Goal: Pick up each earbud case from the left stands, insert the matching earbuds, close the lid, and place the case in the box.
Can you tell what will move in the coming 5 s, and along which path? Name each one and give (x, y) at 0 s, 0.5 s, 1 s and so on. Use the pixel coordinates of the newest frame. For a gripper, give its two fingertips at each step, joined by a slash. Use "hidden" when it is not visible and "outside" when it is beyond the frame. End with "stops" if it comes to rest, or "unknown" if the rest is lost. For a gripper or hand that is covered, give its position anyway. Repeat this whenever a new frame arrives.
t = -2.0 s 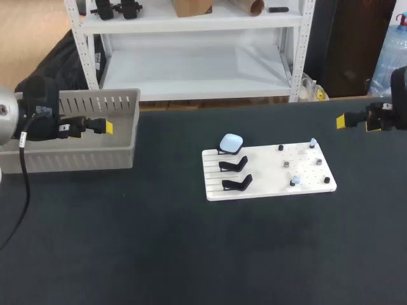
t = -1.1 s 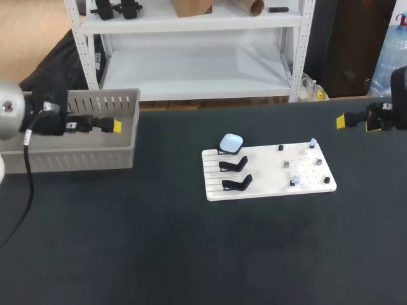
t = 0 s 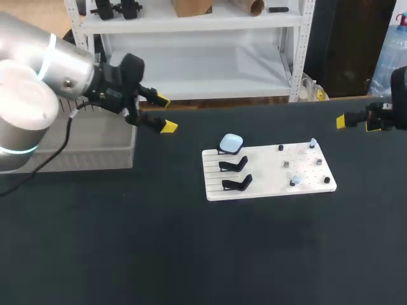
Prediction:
robot's left gripper: (167, 104)/(174, 127) (188, 116)/(191, 138) (207, 124)/(207, 144) (216, 137)/(215, 148) (222, 138)/(221, 148) (227, 139)/(227, 148) (229, 140)/(229, 147) (227, 140)/(228, 149) (228, 141)/(229, 150) (230, 142)/(230, 149) (228, 136)/(228, 142)

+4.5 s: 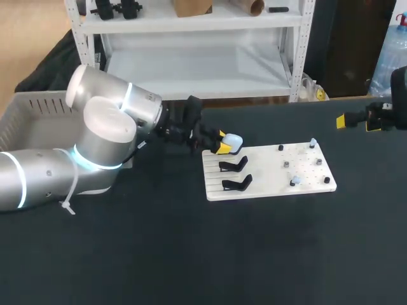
light blue earbud case: (231, 143) (232, 137) (232, 131) (230, 136) (231, 137) (233, 138) (236, 140) (239, 141) stops
robot's left gripper: (230, 142)/(230, 149) (228, 136)/(228, 142) (232, 129)/(231, 137) (230, 135)/(229, 143) (229, 135)/(229, 143) (237, 138)/(237, 146) (241, 140)/(241, 148) stops
robot's right gripper: (340, 125)/(367, 127) (340, 125)/(367, 127) (340, 125)/(367, 127) (340, 125)/(367, 127) (340, 125)/(367, 127) (338, 127)/(366, 129) (320, 141)/(347, 138) (292, 153)/(319, 147) (270, 157)/(299, 152) (252, 156)/(280, 150) (246, 152)/(273, 147)

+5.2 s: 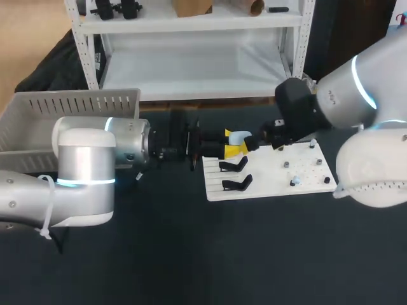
robot's right gripper: (245, 150)/(273, 146) (244, 147)/(272, 144) (245, 145)/(273, 142) (247, 130)/(276, 126) (287, 123)/(316, 110) (306, 139)/(336, 124) (313, 144)/(333, 132) (311, 143)/(324, 136) (311, 145)/(322, 139) (312, 146)/(321, 141) (314, 146)/(319, 143)

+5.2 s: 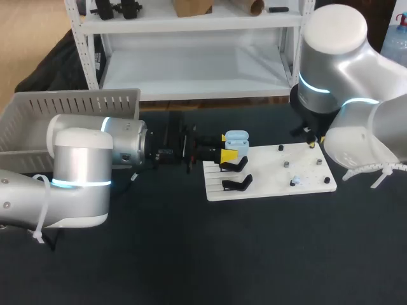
light blue earbud: (313, 142) (313, 137) (298, 132) (286, 130) (273, 135) (255, 136) (249, 136) (246, 136) (245, 134) (247, 134) (249, 137)
robot's right gripper: (313, 143)/(319, 140) (317, 138)/(323, 135) (298, 135)/(305, 132) (283, 134)/(290, 131) (273, 135)/(281, 134) (252, 143)/(259, 144) (248, 139)/(256, 141) (246, 137)/(254, 138) (241, 135)/(248, 135) (248, 138)/(255, 139) (249, 138)/(256, 139)

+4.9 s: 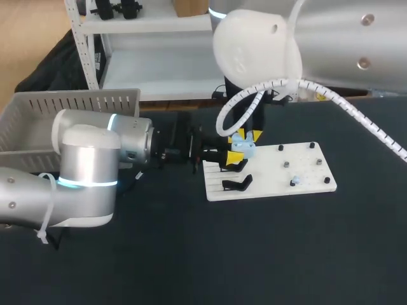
light blue earbud: (249, 137) (249, 138) (249, 139) (249, 140) (249, 142) stops
robot's right gripper: (249, 138)/(256, 139) (248, 139)/(255, 140) (248, 142)/(255, 142) (248, 143)/(255, 143) (248, 143)/(256, 144) (241, 135)/(254, 137) (263, 127)/(283, 132) (299, 157)/(318, 163) (295, 174)/(313, 178) (293, 177)/(310, 180) (294, 181)/(309, 185)

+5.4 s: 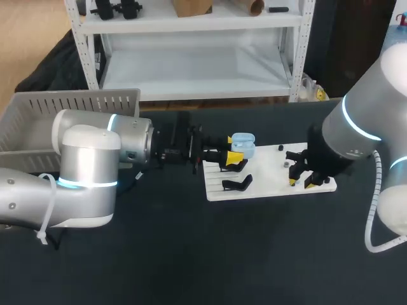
light blue earbud: (296, 180) (296, 180) (297, 181) (299, 176) (287, 162) (275, 149) (268, 143) (254, 140) (245, 140) stops
robot's right gripper: (294, 182)/(306, 185) (292, 182)/(303, 185) (294, 183)/(300, 185) (296, 177)/(302, 179) (293, 163)/(300, 163) (270, 149)/(277, 149) (264, 146)/(271, 145) (246, 144)/(253, 142) (240, 139)/(247, 137) (238, 143)/(245, 141) (238, 144)/(245, 143)

